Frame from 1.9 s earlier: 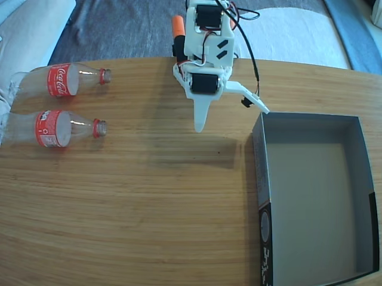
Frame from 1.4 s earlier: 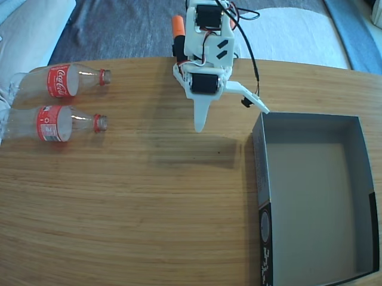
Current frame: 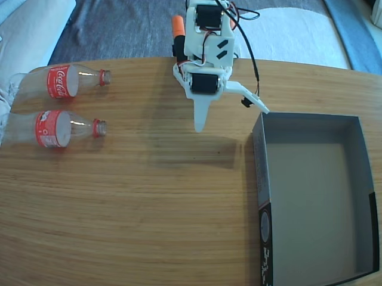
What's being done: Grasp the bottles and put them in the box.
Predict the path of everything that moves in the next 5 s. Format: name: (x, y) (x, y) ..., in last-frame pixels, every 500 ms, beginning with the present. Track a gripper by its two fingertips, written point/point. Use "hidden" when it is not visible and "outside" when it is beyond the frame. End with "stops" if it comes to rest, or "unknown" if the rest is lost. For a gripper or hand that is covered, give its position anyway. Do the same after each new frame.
clear Coca-Cola bottle with red label: (51, 129) (49, 137) (50, 131) (50, 130) (50, 134) (49, 137) (50, 135) (51, 129) (51, 124) (51, 125) (51, 128)
gripper: (199, 130)/(199, 130) (199, 130)/(199, 130) (199, 125)/(199, 125) (193, 115)/(193, 115) (190, 114)/(190, 114) (176, 120)/(176, 120) (141, 117)/(141, 117) (110, 104)/(110, 104) (94, 90)/(94, 90) (97, 89)/(96, 89) (87, 95)/(87, 95)

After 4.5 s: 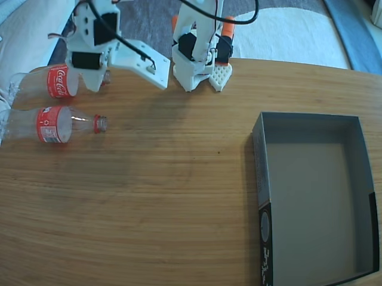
clear Coca-Cola bottle with red label: (51, 125) (51, 128) (49, 135) (49, 137) (50, 131) stops
gripper: (97, 89)/(97, 89) (87, 95)/(87, 96) (89, 107)/(89, 108) (82, 110)/(78, 126) (70, 113)/(61, 145) (72, 116)/(68, 148) (86, 118)/(85, 149) (90, 123)/(89, 155) (87, 125)/(84, 156) (91, 127)/(87, 158) (91, 125)/(86, 155)

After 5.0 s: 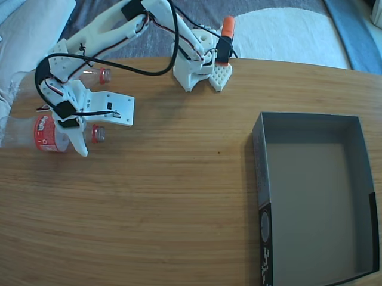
clear Coca-Cola bottle with red label: (50, 133) (50, 128) (47, 128) (40, 132) (32, 137) (29, 154) (41, 187) (99, 219) (234, 229) (300, 209) (326, 209)
gripper: (91, 125)/(87, 154) (91, 126)/(89, 144) (91, 126)/(89, 140) (92, 128)/(90, 139) (84, 137)/(83, 147) (88, 144)/(88, 155) (113, 172)/(115, 185) (184, 190)/(192, 202) (292, 172)/(305, 180) (323, 139)/(334, 144) (318, 138)/(330, 141)

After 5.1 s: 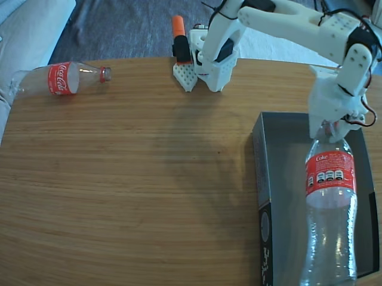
clear Coca-Cola bottle with red label: (330, 210) (315, 207) (311, 209) (307, 209) (306, 206) (305, 207) (305, 208) (303, 208) (304, 208) (304, 208) (300, 208)
gripper: (315, 138)/(326, 139) (298, 132)/(309, 134) (297, 137)/(308, 138) (293, 141)/(304, 142) (288, 139)/(299, 140) (290, 142)/(300, 143) (289, 143)/(300, 144) (287, 142)/(298, 144) (288, 142)/(308, 145) (288, 146)/(314, 150) (291, 153)/(317, 158)

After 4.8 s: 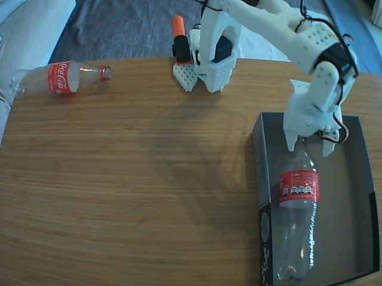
gripper: (293, 151)/(321, 155) (247, 170)/(262, 178) (125, 153)/(126, 155) (84, 118)/(84, 118) (89, 94)/(88, 94) (87, 76)/(87, 77) (85, 69)/(85, 69) (87, 66)/(87, 66) (88, 62)/(86, 69) (92, 63)/(84, 85) (101, 67)/(93, 89)

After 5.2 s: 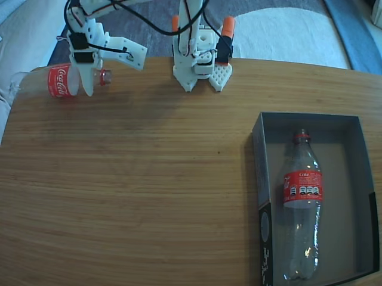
clear Coca-Cola bottle with red label: (58, 81) (58, 82) (59, 81) (59, 81) (59, 80) (59, 79) (59, 79) (59, 78) (45, 89) (39, 120) (39, 157)
gripper: (99, 73)/(92, 95) (95, 75)/(87, 97) (98, 75)/(91, 97) (105, 81)/(98, 102) (107, 83)/(100, 104) (106, 82)/(100, 102) (106, 83)/(103, 93) (107, 83)/(104, 93) (94, 86)/(92, 96) (75, 101)/(74, 113) (77, 125)/(81, 137)

